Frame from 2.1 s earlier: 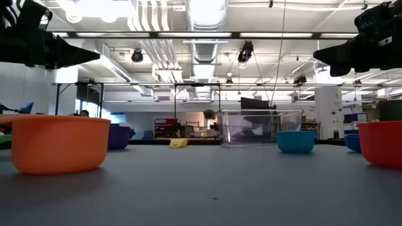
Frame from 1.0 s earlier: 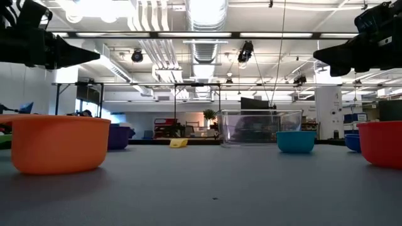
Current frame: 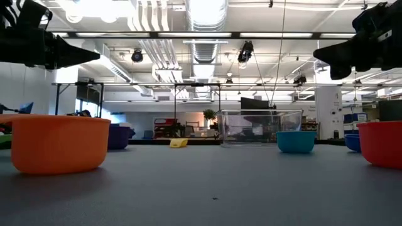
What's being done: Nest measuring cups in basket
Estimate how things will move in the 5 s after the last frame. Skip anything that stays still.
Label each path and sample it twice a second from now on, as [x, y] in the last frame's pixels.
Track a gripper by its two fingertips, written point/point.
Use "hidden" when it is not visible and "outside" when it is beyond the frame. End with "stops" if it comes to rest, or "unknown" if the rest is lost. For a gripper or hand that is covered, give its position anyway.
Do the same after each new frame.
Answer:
robot's left gripper: [98, 56]/[98, 56] [98, 46]/[98, 46] [87, 5]/[87, 5] outside outside outside outside outside outside outside outside
robot's right gripper: [312, 69]/[312, 69] [310, 56]/[310, 56] [306, 37]/[306, 37] [298, 38]/[298, 38] [272, 18]/[272, 18] [233, 6]/[233, 6] [191, 1]/[191, 1] [164, 0]/[164, 0] [136, 21]/[136, 21] [106, 37]/[106, 37] [99, 41]/[99, 41]

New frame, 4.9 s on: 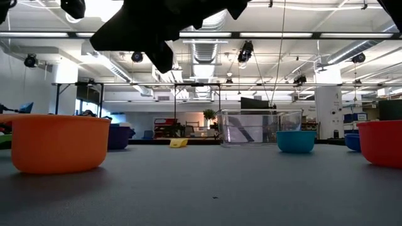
orange measuring cup: [59, 143] [59, 143] [59, 143] [59, 143] [59, 143] [60, 142] [69, 138] [99, 126] [115, 107] [131, 87] [141, 83]
robot's right gripper: [99, 41]/[99, 41] [81, 39]/[81, 39] [97, 105]/[97, 105] [99, 105]/[99, 105] [96, 101]/[108, 110] [101, 109]/[114, 119] [106, 138]/[114, 142] [110, 133]/[111, 133] [137, 93]/[137, 93] [135, 84]/[135, 84] [140, 81]/[140, 81]

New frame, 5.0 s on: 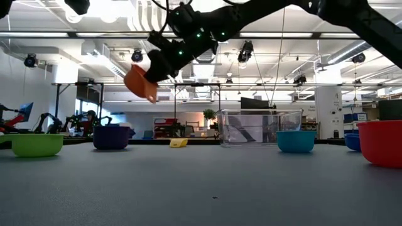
orange measuring cup: [141, 83] [149, 74] [144, 70] [131, 66] [123, 82] [122, 96] [122, 103] [120, 106] [117, 104] [117, 106] [115, 111]
robot's right gripper: [140, 81]/[140, 81] [139, 66]/[139, 66] [136, 61]/[136, 61] [132, 64]/[132, 64] [125, 81]/[125, 81] [124, 97]/[124, 97] [127, 108]/[127, 108] [125, 110]/[125, 110] [122, 107]/[122, 107] stops

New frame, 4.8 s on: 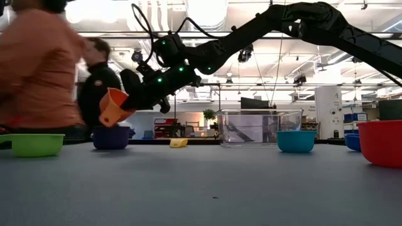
orange measuring cup: [116, 107] [114, 117] [112, 127] [111, 133] stops
robot's left gripper: outside outside outside outside outside [119, 34]/[119, 34] [88, 129]/[88, 129] [105, 136]/[105, 136] [132, 128]/[132, 128] [153, 98]/[153, 98] [135, 132]/[135, 132]
robot's right gripper: [122, 106]/[123, 106] [120, 105]/[124, 107] [117, 104]/[125, 108] [130, 55]/[133, 58] [177, 36]/[177, 36] [215, 31]/[215, 31] [229, 4]/[229, 4] [228, 10]/[228, 10] [228, 13]/[228, 13] [229, 17]/[229, 17] [229, 18]/[229, 18]

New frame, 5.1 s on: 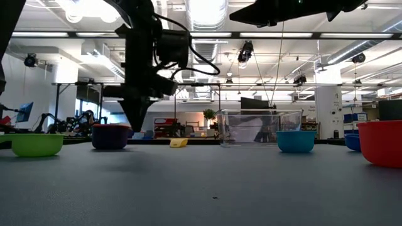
robot's left gripper: [137, 131]/[137, 131] [152, 116]/[152, 116] [149, 95]/[149, 95] [129, 109]/[129, 109] [116, 119]/[116, 119] [113, 124]/[113, 124] [114, 124]/[114, 124] [114, 124]/[114, 124] [112, 128]/[112, 128] stops
robot's right gripper: [229, 18]/[229, 18] [229, 20]/[229, 20] [227, 39]/[227, 39] [182, 71]/[182, 71] [155, 94]/[155, 94] [140, 123]/[140, 123] [137, 123]/[137, 123] [137, 122]/[137, 122] [139, 131]/[139, 131] [141, 131]/[141, 131] [142, 124]/[142, 124]

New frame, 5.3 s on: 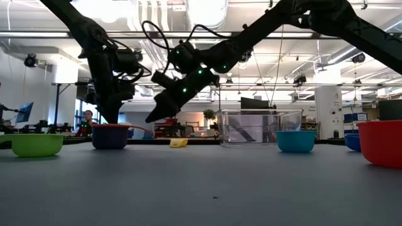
robot's left gripper: [115, 129]/[115, 129] [115, 128]/[115, 128] [116, 128]/[116, 128] [125, 118]/[125, 118] [150, 99]/[150, 99] [163, 109]/[163, 109] [160, 129]/[160, 129] [148, 132]/[148, 132] [142, 131]/[142, 131] [140, 128]/[140, 128] [150, 118]/[150, 118]
robot's right gripper: [146, 118]/[146, 118] [147, 132]/[147, 132] [143, 127]/[143, 127] [146, 117]/[146, 117] [169, 80]/[169, 80] [182, 53]/[182, 53] [190, 47]/[190, 47] [191, 50]/[191, 50] stops

